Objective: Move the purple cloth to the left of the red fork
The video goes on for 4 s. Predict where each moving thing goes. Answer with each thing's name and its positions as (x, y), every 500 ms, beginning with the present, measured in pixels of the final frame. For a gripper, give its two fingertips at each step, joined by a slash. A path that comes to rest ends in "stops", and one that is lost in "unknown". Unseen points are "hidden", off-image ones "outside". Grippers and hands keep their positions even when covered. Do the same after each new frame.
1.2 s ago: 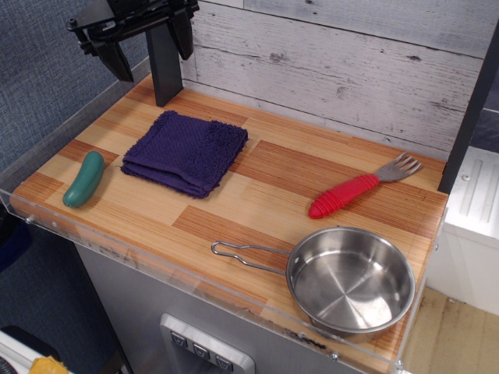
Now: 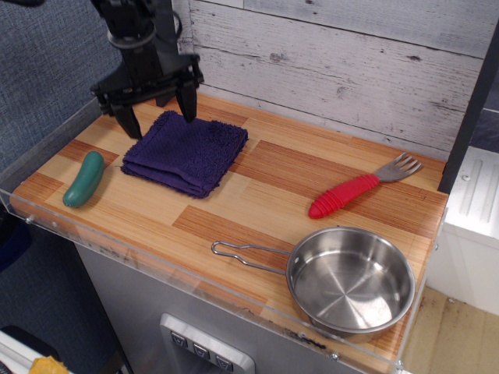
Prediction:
folded purple cloth: (186, 153) (186, 153) (190, 154) (220, 162) (262, 177) (281, 184) stops
black robot gripper: (137, 139)/(190, 122) (146, 155)/(196, 141) (154, 161)/(203, 148) (184, 168)/(234, 156) (225, 178)/(276, 169) (243, 184)/(297, 176) (243, 163)/(299, 153) (242, 136)/(301, 124) (242, 119)/(302, 107)

